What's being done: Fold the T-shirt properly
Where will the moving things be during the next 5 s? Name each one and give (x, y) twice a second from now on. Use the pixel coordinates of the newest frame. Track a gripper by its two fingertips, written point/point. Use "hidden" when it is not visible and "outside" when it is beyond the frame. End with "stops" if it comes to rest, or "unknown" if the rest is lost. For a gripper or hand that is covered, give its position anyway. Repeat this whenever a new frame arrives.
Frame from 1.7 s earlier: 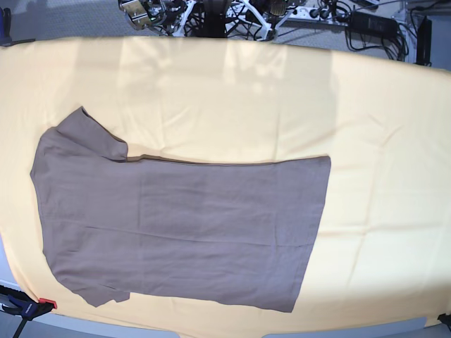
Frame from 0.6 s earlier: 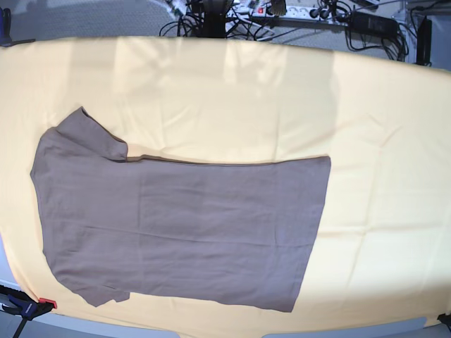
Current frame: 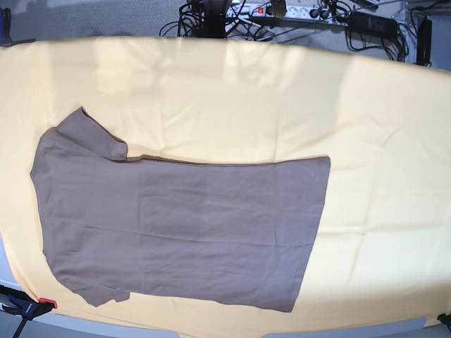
grey-brown T-shirt: (171, 223) (171, 223) (171, 223) (171, 223) (171, 223) (171, 223) (171, 223) (171, 223) (172, 223) (173, 222) (185, 188)
robot's left gripper: outside outside (315, 20)/(315, 20) (318, 50)/(318, 49) (332, 80)/(331, 80) (356, 157)/(344, 131) (333, 178)/(328, 153) (304, 184)/(300, 162) (302, 173)/(302, 171) (310, 167)/(310, 165) (323, 105)/(323, 104)
robot's right gripper: outside outside outside (109, 60)/(108, 60) (94, 108)/(93, 109) (97, 108)/(87, 116) (97, 110)/(77, 125) (90, 110)/(71, 125) (81, 127)/(78, 130) (70, 133)/(68, 135) (66, 90)/(64, 92)

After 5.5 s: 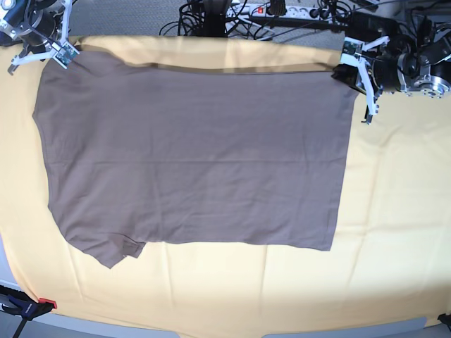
grey-brown T-shirt: (189, 154) (191, 139) (192, 134) (192, 143) (191, 149) stops
robot's left gripper: (334, 79)/(334, 77) (346, 52)/(347, 50) (329, 80)/(330, 78) (318, 123)/(317, 122) (323, 139)/(322, 137) (325, 148)/(324, 142) (344, 139)/(344, 123) (344, 133)/(344, 117) (331, 128)/(330, 112) (332, 118)/(333, 102) (349, 112)/(351, 96)
robot's right gripper: (67, 48)/(65, 50) (66, 20)/(65, 22) (72, 68)/(71, 71) (72, 109)/(70, 111) (66, 122)/(64, 124) (69, 132)/(54, 143) (82, 93)/(66, 110) (66, 85)/(51, 102) (56, 88)/(53, 91) (61, 83)/(49, 96) (62, 81)/(49, 95)

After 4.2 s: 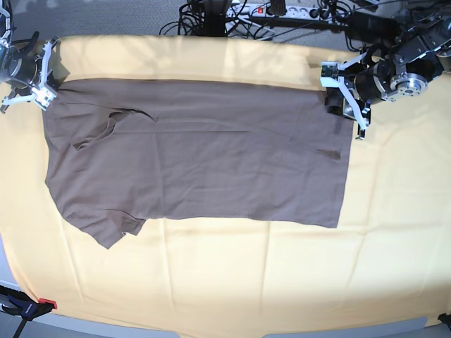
grey-brown T-shirt: (191, 151) (191, 152) (191, 153) (191, 154) (191, 152) (194, 142) (193, 128) (193, 120) stops
robot's left gripper: (328, 115)/(329, 98) (344, 116)/(346, 100) (345, 112)/(348, 96) (347, 124)/(348, 122) (343, 128)/(343, 126) (359, 100)/(359, 98) (356, 72)/(357, 70) (364, 94)/(367, 73) (367, 160)/(361, 138) (372, 199)/(359, 191) (336, 181)/(325, 175)
robot's right gripper: (56, 88)/(54, 91) (60, 81)/(48, 95) (62, 81)/(49, 94) (53, 95)/(51, 97) (51, 99)/(49, 100) (49, 75)/(47, 76) (50, 55)/(49, 57) (52, 58)/(35, 83) (37, 89)/(16, 113) (38, 90)/(17, 114) (40, 94)/(19, 117)

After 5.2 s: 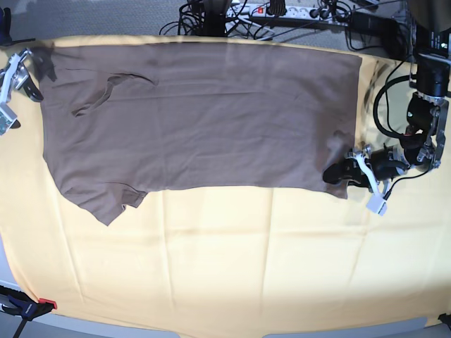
grey-brown T-shirt: (193, 120) (194, 121) (194, 122) (195, 124) (195, 145) (194, 174) (192, 170) (190, 160) (188, 151) stops
robot's left gripper: (333, 183)/(326, 179) (337, 189)/(336, 189) (338, 190)/(337, 190) (336, 190)/(335, 189) (342, 215)/(341, 215) (330, 248)/(329, 248) (330, 226)/(329, 225) (335, 194)/(335, 194) (341, 182)/(341, 181) (339, 164)/(330, 159) (339, 162)/(330, 156)
robot's right gripper: (43, 100)/(22, 123) (62, 177)/(39, 186) (57, 203)/(42, 198) (83, 195)/(74, 191) (69, 208)/(68, 207) (57, 247)/(55, 247) (67, 212)/(66, 211) (57, 198)/(56, 198) (70, 185)/(68, 186) (72, 197)/(54, 201) (92, 203)/(71, 209)

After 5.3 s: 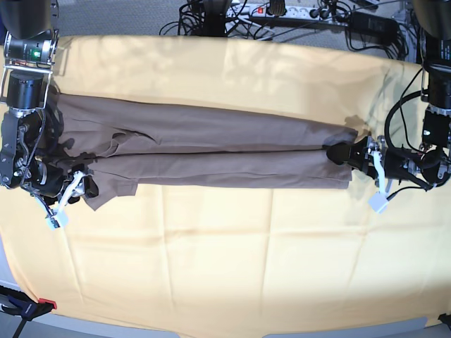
robot's left gripper: (339, 163)/(330, 156) (339, 163)/(330, 156) (338, 165)/(329, 159) (338, 165)/(329, 159) (341, 172)/(332, 165) (408, 216)/(400, 214) (388, 175)/(380, 175) (348, 166)/(339, 166) (364, 168)/(354, 169) (330, 164)/(320, 164) (317, 159)/(315, 159)
robot's right gripper: (100, 198)/(83, 202) (97, 213)/(95, 213) (96, 207)/(95, 207) (88, 151)/(87, 151) (76, 132)/(67, 140) (89, 153)/(88, 153) (103, 144)/(102, 145) stops

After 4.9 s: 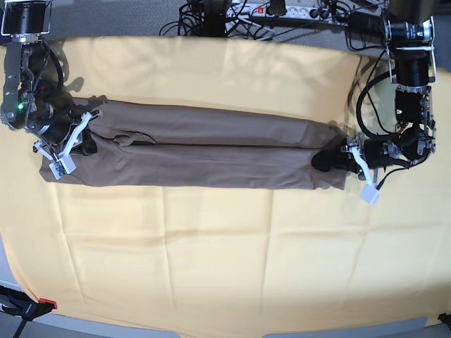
grey-brown T-shirt: (186, 148) (191, 148) (175, 148) (159, 148) (149, 146) (144, 146) stops
robot's left gripper: (316, 156)/(314, 156) (330, 168)/(329, 168) (288, 181)/(287, 181) (231, 184)/(230, 184) (211, 182)/(209, 181) (183, 170)/(177, 165) (176, 170)/(169, 166) (176, 182)/(168, 172) (184, 193)/(184, 192) (172, 164)/(172, 163) (165, 165)/(165, 164)

